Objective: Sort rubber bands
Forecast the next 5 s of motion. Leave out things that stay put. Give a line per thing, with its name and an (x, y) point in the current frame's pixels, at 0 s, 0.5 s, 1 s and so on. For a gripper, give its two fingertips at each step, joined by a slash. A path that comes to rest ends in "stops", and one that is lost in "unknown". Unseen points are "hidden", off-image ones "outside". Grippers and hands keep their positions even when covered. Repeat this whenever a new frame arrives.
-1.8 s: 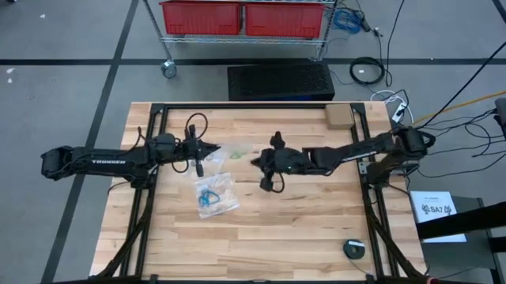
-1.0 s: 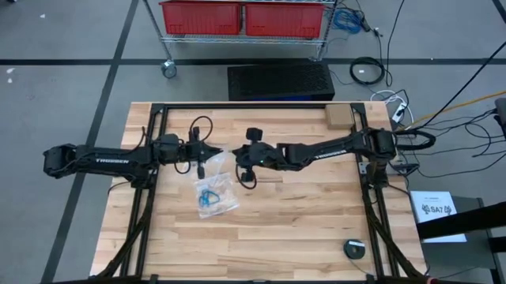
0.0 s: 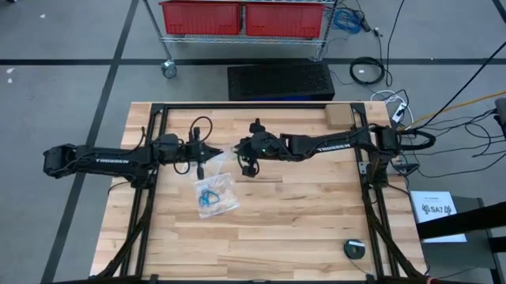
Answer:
clear bag with green rubber bands: (235, 155) (239, 157) (249, 169) (253, 179) (255, 179) (248, 174) (250, 171) (250, 170) stops
robot's left gripper: (223, 151)/(223, 151) (223, 151)/(223, 151) (228, 166)/(228, 167) (241, 183)/(240, 188) (242, 180)/(239, 189) (241, 175)/(238, 184) (231, 156)/(232, 164) (231, 153)/(232, 161) (232, 155)/(232, 163) (233, 162)/(232, 169) (234, 157)/(233, 164)
robot's right gripper: (234, 152)/(235, 148) (239, 156)/(241, 146) (273, 182)/(273, 182) (274, 195)/(274, 195) (272, 204)/(272, 204) (270, 178)/(270, 178) (267, 171)/(267, 171) (266, 195)/(266, 195) (285, 163)/(285, 163) (265, 164)/(268, 160) (259, 160)/(263, 156)

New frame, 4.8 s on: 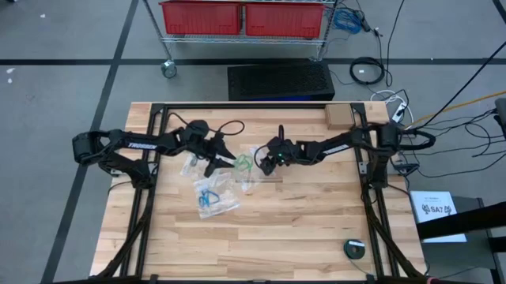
robot's left gripper: (235, 160)/(233, 167) (232, 154)/(231, 160) (237, 156)/(235, 163) (242, 155)/(241, 162) (244, 157)/(243, 160) (243, 160)/(243, 160) (244, 161)/(244, 161) (244, 161)/(244, 161) (244, 161)/(244, 161) (244, 158)/(244, 158) (244, 156)/(244, 156)
robot's right gripper: (261, 160)/(267, 154) (259, 160)/(259, 159) (256, 164)/(256, 164) (257, 166)/(257, 166) (257, 166)/(257, 166) (251, 164)/(252, 161) (249, 162)/(250, 156) (246, 161)/(247, 157) (246, 160)/(246, 160) (251, 164)/(251, 164) (262, 173)/(262, 172)

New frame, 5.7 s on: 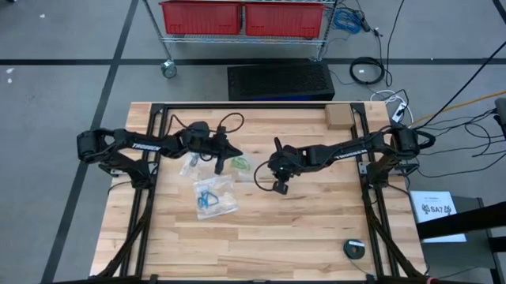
clear bag with green rubber bands: (245, 166) (244, 167) (243, 168) (262, 168) (279, 169) (279, 168) (308, 185) (311, 188) (318, 189) (324, 187) (327, 185)
robot's left gripper: (242, 153)/(242, 153) (244, 147)/(245, 154) (242, 139)/(243, 145) (241, 141)/(241, 145) (240, 141)/(241, 144) (236, 140)/(237, 143) (236, 140)/(237, 143) (236, 137)/(237, 140) (234, 134)/(235, 136) (234, 134)/(236, 136) (237, 138)/(237, 141)
robot's right gripper: (273, 174)/(274, 173) (269, 174)/(272, 165) (254, 179)/(255, 179) (288, 179)/(288, 179) (300, 162)/(300, 162) (289, 170)/(289, 170) (314, 184)/(314, 184) (314, 182)/(314, 182) (305, 199)/(305, 199) (330, 200)/(330, 200) (333, 191)/(333, 191)

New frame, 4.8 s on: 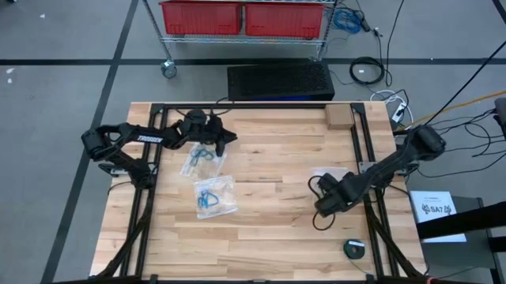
clear bag with blue rubber bands: (215, 197) (215, 197) (215, 197) (215, 197) (215, 197) (218, 196) (228, 191) (236, 185) (240, 167) (240, 159) (237, 159)
robot's left gripper: (235, 135)/(236, 138) (237, 140)/(238, 143) (234, 138)/(234, 141) (227, 148)/(227, 152) (224, 154)/(224, 158) (220, 154)/(220, 157) (218, 143)/(219, 147) (220, 143)/(220, 145) (218, 147)/(218, 149) stops
robot's right gripper: (331, 195)/(331, 195) (326, 190)/(326, 190) (312, 184)/(312, 184) (262, 192)/(263, 189) (229, 185)/(230, 178) (220, 179)/(221, 173) (224, 184)/(224, 183) (246, 171)/(246, 171) (258, 153)/(258, 153) (255, 150)/(255, 150) (253, 149)/(253, 149)

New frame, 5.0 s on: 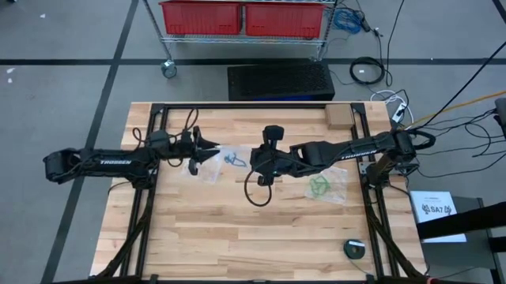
robot's left gripper: (220, 145)/(220, 151) (220, 146)/(220, 146) (221, 151)/(221, 151) (221, 153)/(221, 153) (222, 151)/(222, 151) (221, 151)/(221, 151) (221, 150)/(221, 150) (222, 150)/(222, 152) (231, 150)/(231, 156) stops
robot's right gripper: (253, 149)/(253, 149) (253, 153)/(253, 153) (237, 153)/(238, 146) (225, 154)/(226, 147) (220, 152)/(221, 146) (221, 151)/(221, 150) (227, 152)/(228, 151) (231, 153)/(231, 152) (231, 156)/(231, 156) (232, 157)/(232, 156) (238, 158)/(238, 157)

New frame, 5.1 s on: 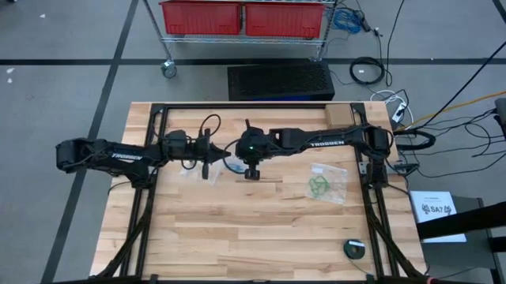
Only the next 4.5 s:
clear bag with blue rubber bands: (238, 163) (238, 161) (240, 160) (236, 157) (242, 160) (249, 163) (255, 166) (258, 174) (260, 181) (262, 188)
robot's left gripper: (230, 153)/(230, 153) (230, 150)/(230, 150) (230, 150)/(230, 150) (229, 141)/(230, 145) (224, 127)/(229, 137) (220, 126)/(225, 136) stops
robot's right gripper: (240, 159)/(240, 158) (258, 161)/(258, 160) (265, 160)/(265, 159) (263, 150)/(264, 144) (250, 149)/(251, 146) (247, 157)/(247, 157) (271, 167)/(271, 167) (265, 179)/(265, 179) (272, 177)/(272, 177) (278, 188)/(278, 188)

